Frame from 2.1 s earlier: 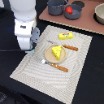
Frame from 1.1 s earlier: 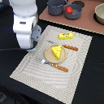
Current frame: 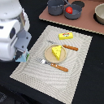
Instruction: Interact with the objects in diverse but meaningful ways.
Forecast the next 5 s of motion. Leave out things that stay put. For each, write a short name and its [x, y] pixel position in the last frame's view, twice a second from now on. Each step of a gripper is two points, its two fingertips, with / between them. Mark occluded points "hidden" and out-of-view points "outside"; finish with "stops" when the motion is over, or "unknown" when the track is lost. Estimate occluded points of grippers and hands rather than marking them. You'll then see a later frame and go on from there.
light blue milk carton: [22, 55] [29, 65] [36, 75] hidden [36, 77] stops
gripper: [19, 52]/[23, 45] [25, 64]/[29, 56] [32, 75]/[36, 66] [37, 81]/[43, 66] [48, 71]/[53, 54] [62, 53]/[64, 38] [72, 42]/[71, 29] [76, 36]/[73, 25] [74, 36]/[71, 25] [70, 36]/[67, 25] [69, 35]/[65, 26]

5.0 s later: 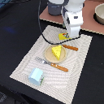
yellow butter box: [66, 36] [66, 36] [66, 35] [65, 34] [60, 32] [54, 31] [48, 39] [39, 48] [34, 53] [29, 57] [27, 58]
gripper: [69, 35]/[65, 26] [68, 37]/[65, 28] [68, 36]/[65, 30] [68, 35]/[66, 32] [65, 30]/[63, 27] [58, 30]/[56, 27] [52, 39]/[50, 35] [42, 49]/[42, 44] [37, 53]/[36, 48] [29, 58]/[30, 52] [22, 60]/[26, 56]

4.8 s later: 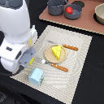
yellow butter box: [27, 59] [28, 57] [31, 55] [29, 55] [27, 56] [25, 56] [26, 58] [26, 58] stops
gripper: [24, 60]/[28, 55] [25, 57]/[31, 54] [29, 54]/[35, 51] [26, 55]/[31, 53] [22, 56]/[28, 53] [24, 55]/[29, 53] [21, 58]/[33, 51] [22, 57]/[35, 50] [33, 49]/[45, 41] [42, 47]/[54, 40] [47, 47]/[62, 44]

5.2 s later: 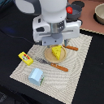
yellow cheese wedge: [57, 52] [57, 52] [57, 52] [57, 52] [57, 52] [57, 52] [56, 52] [56, 52] [60, 46] [57, 49] [54, 51]
gripper: [50, 45]/[65, 43] [53, 41]/[68, 41] [53, 42]/[67, 42] [51, 44]/[66, 44] [49, 46]/[64, 46] [48, 48]/[62, 48] [48, 49]/[60, 49] [50, 49]/[59, 49] [56, 40]/[65, 40] [55, 18]/[65, 17] outside

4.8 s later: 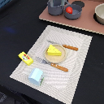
gripper: [54, 4]/[63, 3] outside [51, 8]/[67, 5] [52, 20]/[68, 18] [55, 34]/[71, 33] [52, 44]/[67, 43] [55, 40]/[68, 34] [57, 43]/[65, 34] [54, 49]/[60, 38] [52, 52]/[57, 42] [51, 55]/[56, 45]

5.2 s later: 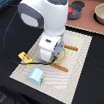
yellow cheese wedge: [54, 51] [53, 52] [54, 51] [60, 42] [67, 23] [62, 13] [56, 10] [52, 6] hidden hidden hidden
gripper: [51, 56]/[56, 46] [51, 56]/[55, 49] [51, 56]/[54, 50] [62, 47]/[64, 41] [69, 25]/[70, 19] [63, 16]/[63, 11] [56, 12]/[57, 8] [54, 5]/[53, 2] outside outside outside

